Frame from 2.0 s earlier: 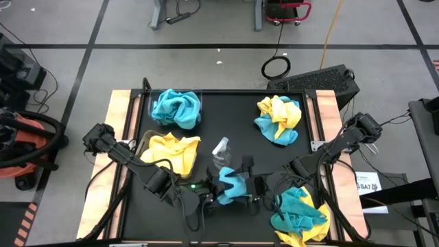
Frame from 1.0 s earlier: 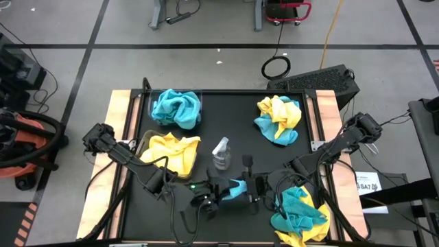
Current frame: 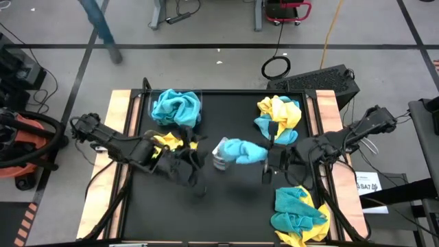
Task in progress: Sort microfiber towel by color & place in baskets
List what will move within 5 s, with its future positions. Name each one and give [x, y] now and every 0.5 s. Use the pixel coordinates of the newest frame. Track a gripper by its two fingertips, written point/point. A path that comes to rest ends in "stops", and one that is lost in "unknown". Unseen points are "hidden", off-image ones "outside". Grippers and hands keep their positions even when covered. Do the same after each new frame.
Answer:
teal microfiber towel: [243, 151] [238, 132] [233, 118] [228, 106] [224, 97] [221, 96] [220, 97] [212, 96] [189, 92] [183, 101] [183, 103]
left gripper: [207, 137]/[208, 153] [217, 134]/[222, 151] [210, 109]/[206, 124] [206, 98]/[198, 112] [213, 91]/[205, 107] [217, 89]/[213, 107] [219, 91]/[216, 103] [209, 94]/[207, 97] [187, 91]/[185, 93] [180, 101]/[178, 103] [180, 105]/[177, 107]
right gripper: [256, 152]/[255, 156] [248, 133]/[248, 137] [243, 118]/[242, 122] [238, 106]/[238, 109] [233, 98]/[232, 100] [225, 95]/[225, 98] [221, 93]/[221, 100] [224, 89]/[223, 102] [228, 85]/[226, 101] [230, 89]/[226, 104] [230, 92]/[227, 106]

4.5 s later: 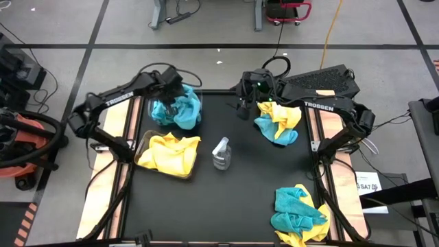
left gripper: [180, 101]/[178, 103] [180, 105]/[177, 107] [180, 109]/[177, 110] [179, 106]/[176, 107] [184, 99]/[174, 103] [186, 106]/[181, 108] [189, 111]/[185, 113] [190, 111]/[186, 113] [189, 107]/[185, 109] stops
right gripper: [230, 89]/[226, 104] [230, 92]/[227, 106] [230, 94]/[228, 109] [230, 95]/[228, 110] [230, 95]/[228, 110] [231, 96]/[228, 110] [232, 97]/[229, 111] [238, 99]/[235, 113] [251, 100]/[248, 113] [259, 102]/[260, 115] [266, 105]/[271, 118]

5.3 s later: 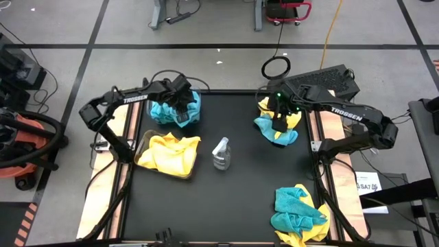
yellow microfiber towel: [284, 115] [283, 115] [282, 115] [281, 115] [281, 115] [280, 114] [272, 107] [262, 99] [247, 99] [230, 107] [213, 115]
left gripper: [186, 110]/[182, 113] [186, 106]/[182, 108] [194, 113]/[186, 120] [205, 127]/[194, 140] [213, 144]/[197, 156] [215, 147]/[197, 158] [211, 135]/[196, 148] [206, 119]/[195, 135] [205, 104]/[201, 121] [207, 98]/[207, 115] [209, 97]/[208, 115]
right gripper: [270, 107]/[276, 120] [276, 107]/[281, 121] [278, 107]/[283, 121] [279, 106]/[285, 121] [281, 108]/[285, 119] [280, 110]/[281, 115] [276, 103]/[278, 107] [273, 94]/[274, 98] [260, 90]/[260, 94] [237, 94]/[238, 98] [213, 102]/[214, 105]

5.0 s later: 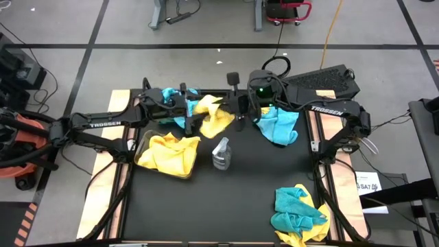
yellow microfiber towel: [213, 115] [211, 115] [208, 114] [194, 113] [177, 126] [170, 144] [169, 149] stops
left gripper: [209, 97]/[208, 115] [208, 103]/[208, 112] [203, 107]/[203, 111] [185, 110]/[184, 113] [171, 121]/[170, 125] [179, 130]/[167, 142] [182, 139]/[171, 150] [182, 149]/[175, 156] [182, 152]/[177, 158] [182, 150]/[178, 156] [187, 142]/[175, 148]
right gripper: [213, 102]/[214, 105] [210, 103]/[211, 107] [212, 101]/[212, 110] [221, 98]/[217, 112] [223, 98]/[221, 113] [224, 99]/[223, 114] [225, 99]/[224, 114] [225, 100]/[225, 114] [226, 100]/[226, 115] [227, 101]/[227, 116] [231, 101]/[230, 115]

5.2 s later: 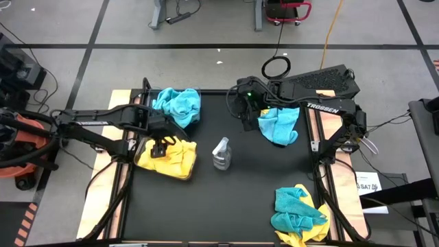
teal microfiber towel: [278, 124] [278, 124] [278, 124] [278, 123] [278, 123] [278, 126] [273, 115] [263, 103] [248, 101] [235, 104] [229, 110]
left gripper: [189, 140]/[174, 145] [196, 135]/[182, 143] [200, 135]/[196, 145] [203, 133]/[199, 147] [206, 132]/[202, 148] [206, 132]/[202, 148] [207, 128]/[205, 145] [209, 115]/[207, 132] [215, 103]/[213, 121] [226, 99]/[224, 117] [229, 103]/[228, 119]
right gripper: [233, 102]/[232, 115] [246, 103]/[248, 118] [259, 113]/[271, 117] [262, 117]/[273, 121] [264, 121]/[274, 124] [269, 124]/[272, 126] [269, 113]/[271, 116] [264, 103]/[265, 106] [252, 101]/[252, 105] [240, 104]/[240, 107] [234, 108]/[234, 111]

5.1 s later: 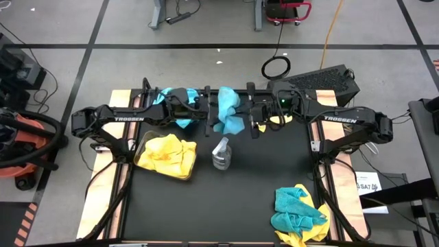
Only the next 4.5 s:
teal microfiber towel: [228, 112] [209, 106] [190, 100] [177, 100] [168, 104] [169, 106] [168, 105] stops
left gripper: [230, 104]/[228, 119] [211, 101]/[210, 111] [193, 98]/[191, 103] [180, 100]/[177, 103] [171, 106]/[168, 108] [171, 112]/[168, 114] [174, 108]/[167, 113] [178, 102]/[164, 112] [180, 106]/[168, 117] [189, 116]/[178, 127]
right gripper: [233, 108]/[233, 112] [234, 106]/[233, 114] [234, 104]/[233, 116] [236, 104]/[235, 119] [238, 106]/[239, 121] [238, 107]/[239, 121] [238, 108]/[239, 122] [238, 108]/[239, 122] [242, 108]/[243, 122] [251, 109]/[255, 122]

